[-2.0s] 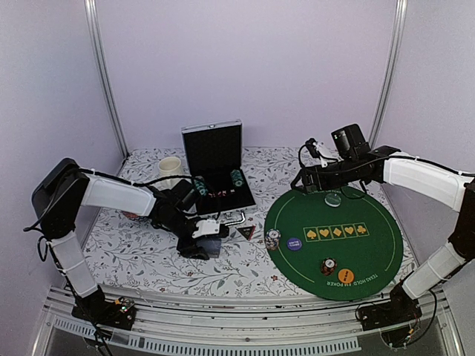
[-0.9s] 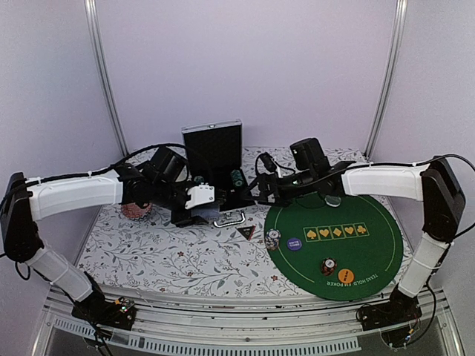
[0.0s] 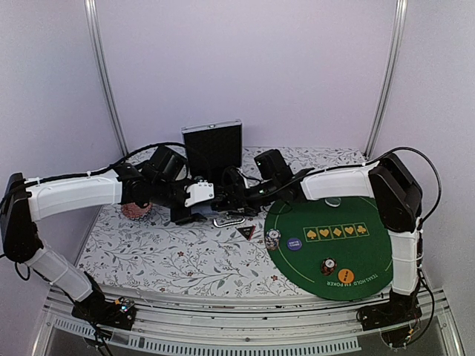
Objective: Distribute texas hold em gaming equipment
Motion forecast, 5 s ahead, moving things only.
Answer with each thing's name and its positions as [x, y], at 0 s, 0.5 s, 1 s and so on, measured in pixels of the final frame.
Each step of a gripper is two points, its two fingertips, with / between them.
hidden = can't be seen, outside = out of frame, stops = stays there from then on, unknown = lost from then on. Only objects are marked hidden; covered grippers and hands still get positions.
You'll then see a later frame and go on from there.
deck of blue-backed cards: [203, 208] [196, 234] stops
blue-backed playing card: [203, 206] [202, 232] stops
robot's left gripper: [204, 199]/[205, 220] [205, 199]/[207, 221] [193, 206]/[202, 231] [165, 213]/[186, 218] [159, 241]/[175, 236] [172, 240]/[185, 236] [173, 240]/[187, 235] [171, 239]/[185, 234] [175, 237]/[189, 232] [180, 240]/[195, 235] [182, 239]/[197, 233]
robot's right gripper: [213, 209]/[229, 214] [215, 209]/[232, 213] [221, 198]/[239, 199] [212, 204]/[227, 204] [211, 221]/[221, 221] [209, 229]/[218, 228] [210, 231]/[219, 230] [210, 231]/[221, 230] [208, 232]/[218, 232] [204, 234]/[215, 234] [201, 234]/[212, 233]

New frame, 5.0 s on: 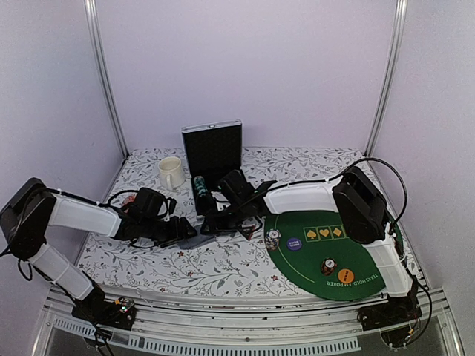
robot's left gripper: [182, 239]/[197, 233] [183, 237]/[199, 231] [180, 238]/[198, 232] [179, 237]/[193, 233] [183, 241]/[194, 237] [186, 240]/[198, 237] [173, 233]/[196, 230] [180, 202]/[195, 222] [190, 214]/[195, 240] [190, 223]/[195, 247] [195, 223]/[200, 246]
robot's right gripper: [201, 234]/[212, 233] [200, 235]/[211, 235] [204, 227]/[216, 227] [207, 230]/[216, 230] [208, 234]/[214, 234] [206, 235]/[212, 234] [210, 230]/[223, 229] [221, 211]/[244, 206] [229, 216]/[253, 210] stops

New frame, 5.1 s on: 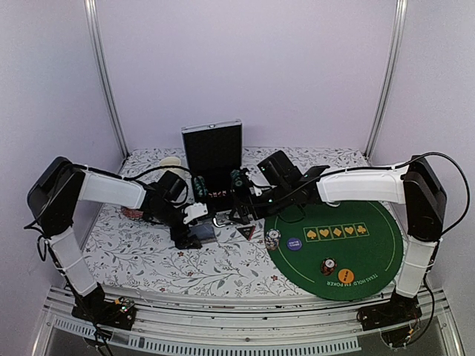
deck of blue-backed cards: [201, 234] [202, 234] [202, 234] [201, 232] [200, 222] [198, 210] [198, 205] stops
blue-backed playing card: [201, 232] [202, 231] [202, 232] [201, 229] [200, 219] [198, 208] [198, 203] [198, 203] [199, 203] [202, 203] [207, 202]
robot's left gripper: [196, 224]/[200, 247] [198, 227]/[201, 248] [200, 228]/[203, 249] [201, 229]/[202, 243] [198, 221]/[200, 235] [200, 202]/[202, 218] stops
robot's right gripper: [230, 218]/[254, 212] [230, 218]/[254, 212] [232, 219]/[255, 212] [235, 213]/[260, 206] [233, 202]/[256, 199] [213, 203]/[231, 203] [204, 206]/[222, 207] [209, 205]/[227, 205] [214, 205]/[226, 205] [216, 205]/[219, 205] [219, 204]/[219, 204]

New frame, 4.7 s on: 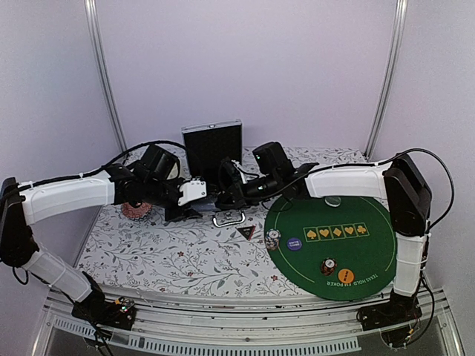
blue-backed playing card: [204, 203] [209, 202] [211, 201] [231, 193] [281, 178] [312, 197] [327, 205] [335, 207] [360, 233] [371, 244] [363, 255]
robot's right gripper: [217, 206]/[218, 206] [221, 199]/[221, 199] [223, 199]/[224, 199] [237, 192]/[237, 192] [298, 171]/[298, 171] [327, 191]/[328, 191] [338, 200]/[338, 200] [343, 201]/[344, 201] [372, 228]/[373, 228] [381, 243]/[381, 243] [373, 245]/[380, 256]

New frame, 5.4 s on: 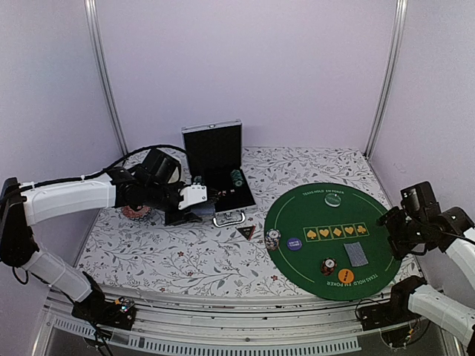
robot's right gripper: [377, 222]/[389, 247] [305, 169]/[326, 178] [224, 193]/[235, 194] [209, 202]/[216, 204] [205, 207]/[207, 208] [205, 210]/[205, 210] [204, 206]/[205, 206] [205, 208]/[206, 208] [204, 207]/[207, 207] [206, 207]/[213, 206] [212, 204]/[218, 202]

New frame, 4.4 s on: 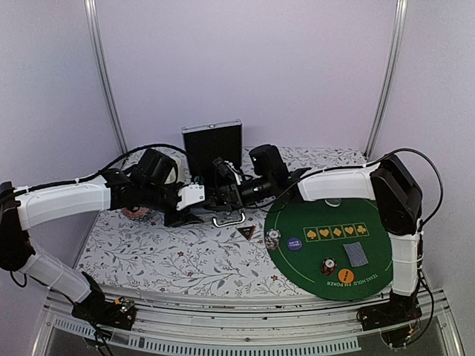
blue-backed playing card: [200, 207] [201, 207] [201, 206] [202, 206] [205, 206] [211, 201] [225, 199] [240, 207] [255, 214] [269, 222] [269, 222]
robot's right gripper: [205, 208]/[211, 207] [212, 203]/[217, 202] [206, 201]/[214, 199] [212, 204]/[219, 203] [216, 203]/[218, 203] [222, 203]/[222, 203] [245, 174]/[246, 174] [280, 190]/[281, 190] [279, 214]/[280, 214] [277, 216]/[284, 213] [239, 180]/[254, 172]

